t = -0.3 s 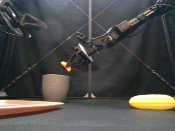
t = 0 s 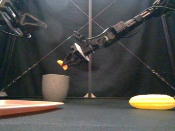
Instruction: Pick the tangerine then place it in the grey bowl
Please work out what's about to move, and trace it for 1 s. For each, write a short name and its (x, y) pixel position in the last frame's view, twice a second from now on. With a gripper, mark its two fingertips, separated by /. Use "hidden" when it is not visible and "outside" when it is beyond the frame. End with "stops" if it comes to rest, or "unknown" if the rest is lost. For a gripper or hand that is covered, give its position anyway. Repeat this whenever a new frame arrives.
right gripper: (62, 65)/(64, 66) (63, 66)/(66, 69) (84, 61)/(86, 64)

